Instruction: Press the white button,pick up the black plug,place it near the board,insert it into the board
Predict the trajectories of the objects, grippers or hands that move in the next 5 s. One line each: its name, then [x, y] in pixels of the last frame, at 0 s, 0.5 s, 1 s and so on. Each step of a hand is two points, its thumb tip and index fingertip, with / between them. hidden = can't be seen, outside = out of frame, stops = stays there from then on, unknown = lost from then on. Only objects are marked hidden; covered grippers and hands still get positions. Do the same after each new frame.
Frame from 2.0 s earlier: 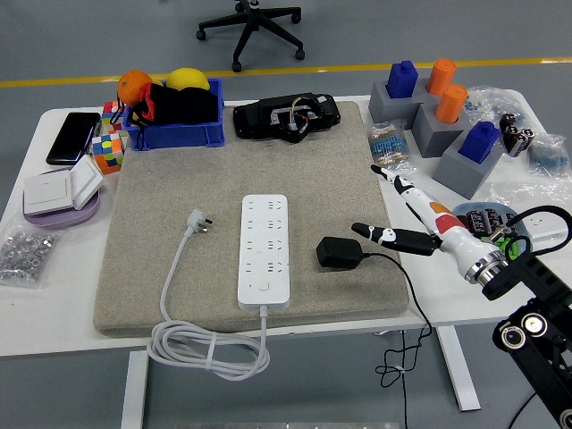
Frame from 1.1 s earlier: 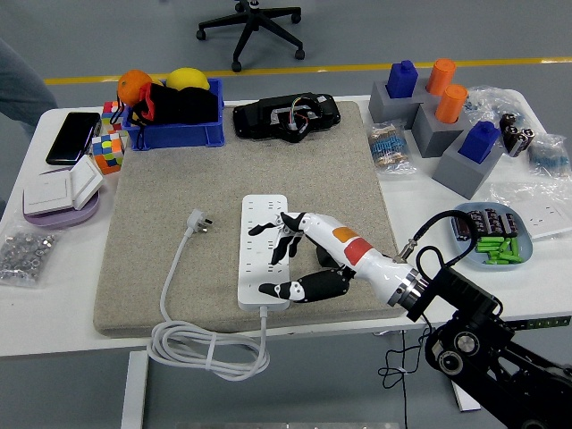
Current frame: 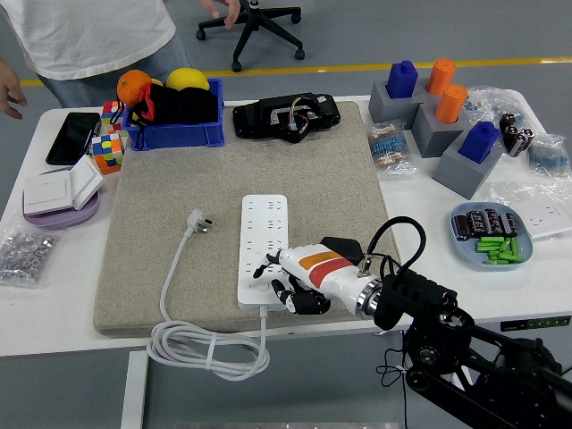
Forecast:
white and black robot hand: [273, 282]/[255, 276] [266, 283]/[248, 282] [273, 288]/[256, 289] [275, 288]/[258, 290] [276, 286]/[260, 288] [278, 286]/[262, 289] [275, 276]/[257, 279] [270, 256]/[253, 250] [287, 260]/[276, 214] [302, 261]/[307, 193] [325, 271]/[324, 213]
human hand on the left: [25, 105]/[21, 118] [43, 63]/[38, 69] [91, 62]/[87, 69] [111, 65]/[106, 73] [114, 67]/[109, 75] [114, 68]/[109, 76] [112, 68]/[107, 76] [111, 68]/[106, 76] [110, 68]/[106, 76] [105, 64]/[100, 72] [102, 64]/[97, 72]
human hand on the right: [216, 16]/[227, 28] [228, 154]/[273, 167] [236, 193]/[268, 200] [239, 209]/[266, 213] [240, 209]/[266, 213] [240, 209]/[266, 213] [239, 209]/[267, 212] [238, 209]/[272, 210] [236, 210]/[291, 206] stops

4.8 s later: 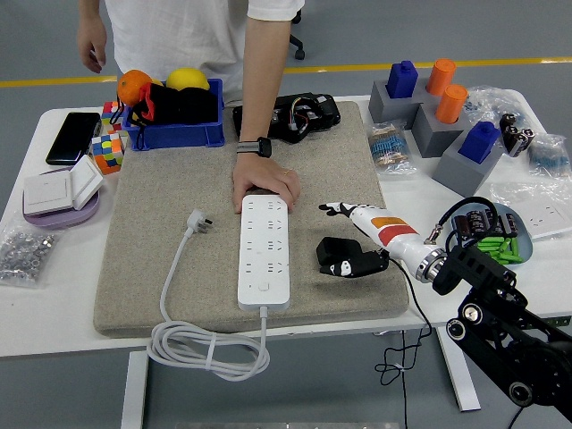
black plug adapter: [340, 253] [340, 253] [340, 252] [340, 252] [338, 254] [332, 252] [305, 238] [275, 249] [286, 251] [288, 255] [288, 257]
white and black robot hand: [320, 270]/[320, 207] [333, 273]/[329, 222] [335, 268]/[331, 229] [336, 268]/[332, 235] [334, 271]/[330, 239] [328, 269]/[324, 236] [303, 256]/[297, 221] [275, 267]/[265, 230] [285, 269]/[275, 234] [286, 273]/[277, 237] [286, 275]/[278, 239]

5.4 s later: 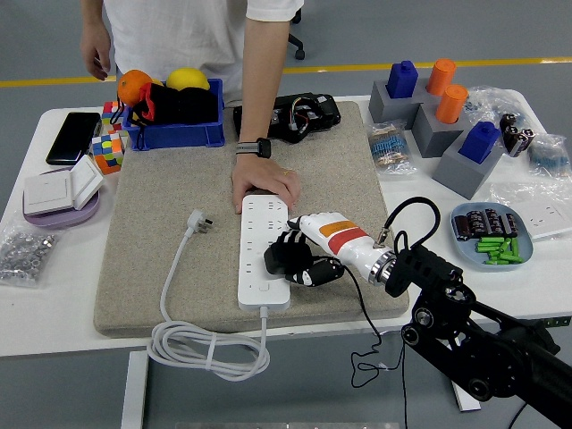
white and black robot hand: [286, 277]/[278, 241] [286, 278]/[279, 242] [286, 281]/[277, 244] [285, 284]/[277, 246] [282, 285]/[274, 247] [273, 285]/[263, 238] [281, 293]/[271, 238] [290, 297]/[278, 256] [280, 294]/[276, 254] [269, 293]/[264, 254] [260, 297]/[252, 261]
human hand on the left: [108, 70]/[104, 80] [109, 70]/[104, 80] [102, 73]/[99, 81] [60, 92]/[69, 98] [35, 111]/[51, 114] [35, 117]/[52, 117] stops

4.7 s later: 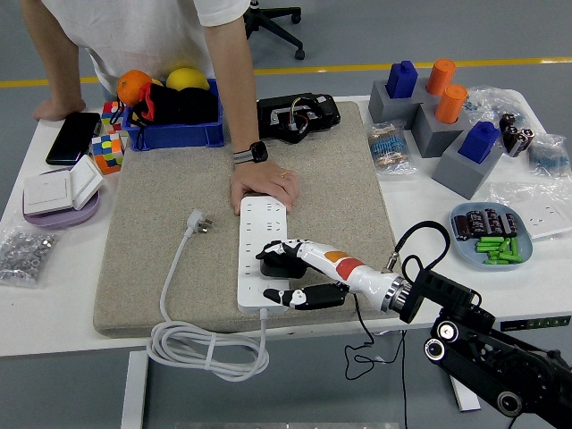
white and black robot hand: [265, 293]/[256, 256] [257, 300]/[249, 264] [263, 262]/[253, 221] [326, 203]/[323, 161] [440, 172]/[447, 138] [498, 167]/[510, 137] [528, 164]/[546, 137] [535, 169]/[552, 144] [542, 169]/[558, 147] [544, 182]/[560, 161] [545, 196]/[563, 176]
human hand on the right: [237, 214]/[290, 211] [234, 214]/[287, 212] [235, 212]/[290, 211] [221, 171]/[274, 171] [187, 23]/[202, 20] outside outside outside outside outside outside

